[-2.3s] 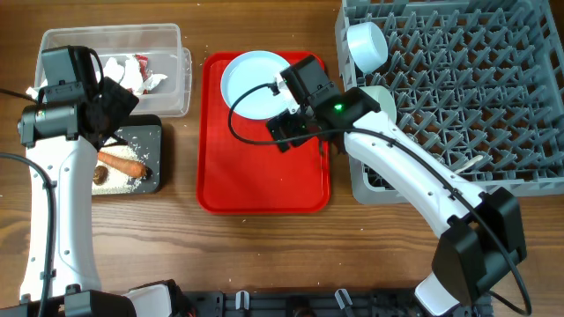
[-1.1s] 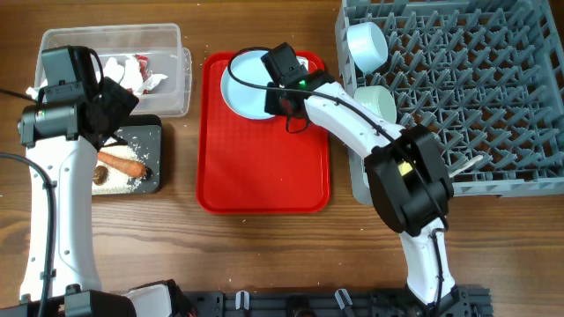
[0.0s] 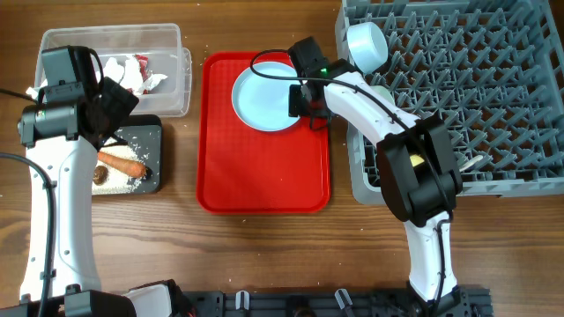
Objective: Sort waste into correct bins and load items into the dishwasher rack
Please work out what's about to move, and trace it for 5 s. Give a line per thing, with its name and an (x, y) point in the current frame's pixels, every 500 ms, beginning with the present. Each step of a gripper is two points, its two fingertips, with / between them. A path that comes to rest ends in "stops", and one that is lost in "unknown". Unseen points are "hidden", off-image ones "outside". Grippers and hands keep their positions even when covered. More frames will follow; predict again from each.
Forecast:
light blue plate: (268, 96) (269, 108) hidden hidden (441, 47) (443, 42) (458, 18) (470, 15) (473, 19) (464, 29) (449, 46)
robot's right gripper: (296, 109)/(314, 109) (307, 104)/(308, 104) (451, 13)/(452, 13) (458, 24)/(459, 24) (415, 54)/(454, 58) (439, 71)/(456, 90) (448, 71)/(448, 71) (518, 17)/(518, 17) (508, 26)/(508, 26) (480, 21)/(480, 21) (467, 28)/(491, 26)

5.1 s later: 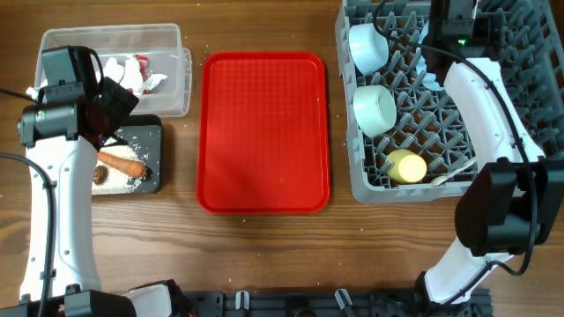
robot's left gripper: (90, 140)/(122, 102) (90, 141)/(122, 102) (90, 140)/(122, 102) (90, 141)/(122, 102) (90, 141)/(122, 102) (90, 141)/(122, 102) (104, 141)/(137, 107) (129, 166)/(170, 155) (138, 173)/(179, 163) stops
robot's right gripper: (455, 30)/(499, 27) (374, 73)/(432, 52) (302, 109)/(345, 75) (342, 130)/(392, 105) (363, 176)/(408, 158) (360, 180)/(404, 161) stops

